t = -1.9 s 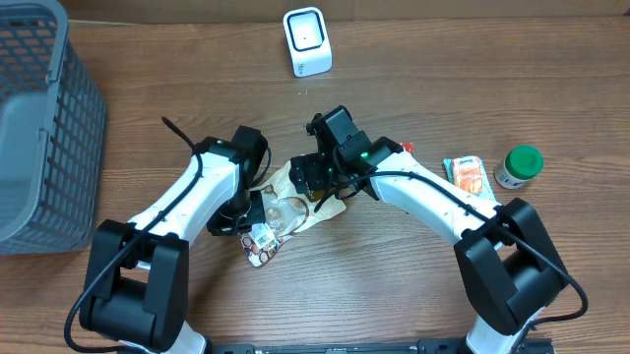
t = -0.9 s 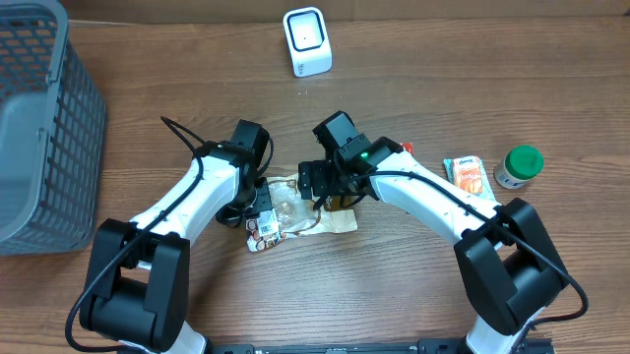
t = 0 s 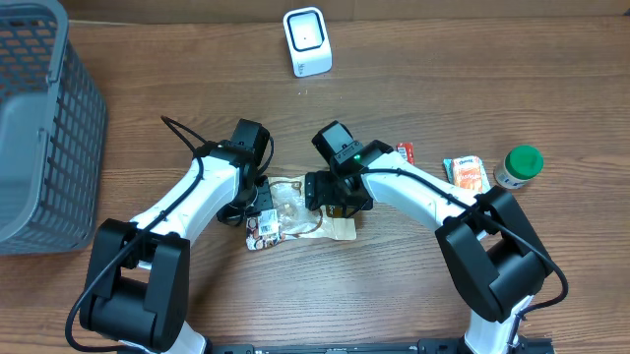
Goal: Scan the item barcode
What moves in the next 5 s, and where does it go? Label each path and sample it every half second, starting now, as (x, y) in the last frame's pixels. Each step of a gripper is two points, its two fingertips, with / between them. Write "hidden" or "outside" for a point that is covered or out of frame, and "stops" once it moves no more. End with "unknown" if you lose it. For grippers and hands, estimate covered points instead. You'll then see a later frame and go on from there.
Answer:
beige snack pouch with clear window: (297, 210) (297, 210) (293, 212) (288, 213) (284, 214) (283, 211) (284, 208) stops
robot's left gripper: (250, 211)/(251, 211) (245, 194)/(248, 193) (249, 220)/(250, 220) (249, 224)/(250, 224) (247, 224)/(248, 224) (247, 224)/(249, 224) (248, 224)/(249, 223) (245, 224)/(248, 223) (228, 222)/(232, 221) (209, 205)/(222, 199) (168, 186)/(194, 173)
robot's right gripper: (309, 202)/(346, 203) (309, 202)/(346, 203) (306, 202)/(346, 204) (296, 204)/(330, 208) (286, 213)/(304, 217) (293, 204)/(306, 208) (285, 205)/(298, 207) (287, 206)/(294, 207) (292, 207)/(299, 208) stops

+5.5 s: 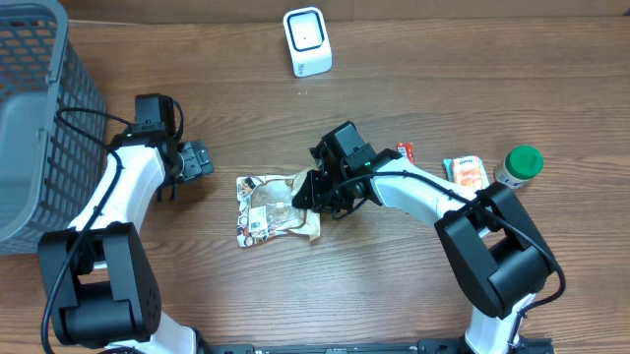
beige snack pouch with clear window: (280, 206) (280, 207) (290, 136) (301, 65) (303, 14) (296, 3) hidden hidden hidden hidden hidden
robot's right gripper: (296, 205)/(303, 206) (296, 205)/(303, 206) (306, 196)/(313, 197) (325, 83)/(334, 80) (330, 3)/outside outside outside (323, 6)/(330, 1) (311, 26)/(317, 20) (296, 32)/(303, 26) (291, 40)/(298, 35)

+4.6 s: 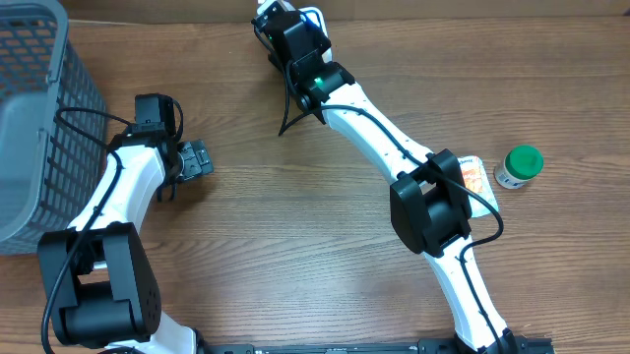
beige snack pouch with clear window: hidden hidden hidden (331, 125) (349, 150) (366, 175) (378, 191) (379, 193) stops
robot's right gripper: (295, 36)/(302, 30) (291, 39)/(298, 34) (313, 29)/(322, 25) (351, 133)/(359, 130) (378, 180)/(385, 176) (383, 171)/(411, 151) (353, 155)/(382, 151) (334, 172)/(361, 175) (358, 202)/(389, 201) (355, 188)/(393, 185) (347, 169)/(391, 167)

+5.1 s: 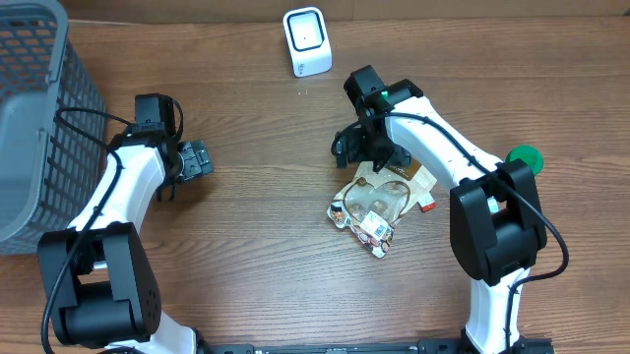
robot's right gripper: (344, 163)/(388, 161) (338, 150)/(381, 149) (338, 149)/(381, 148) (354, 96)/(406, 96) (460, 124)/(529, 117) (526, 212)/(594, 209) (516, 190)/(576, 192) (484, 186)/(537, 184) (455, 192)/(503, 192) (451, 195)/(499, 196) (434, 205)/(488, 193)

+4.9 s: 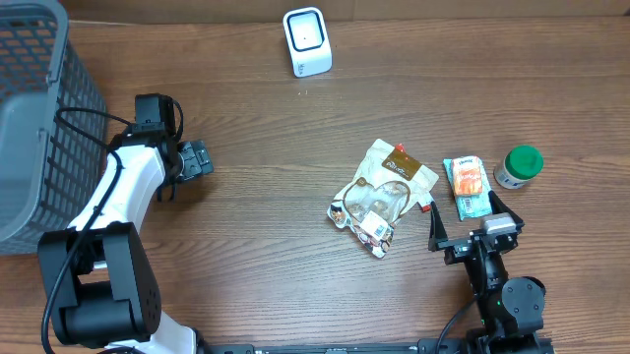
robot's left gripper: (157, 181)/(200, 165) (157, 181)/(200, 165) (157, 181)/(200, 165) (153, 176)/(197, 160) (94, 144)/(152, 119) (85, 178)/(146, 152) (108, 203)/(165, 184) (104, 198)/(162, 189) (145, 202)/(199, 195) (150, 209)/(204, 203) (150, 209)/(204, 204)

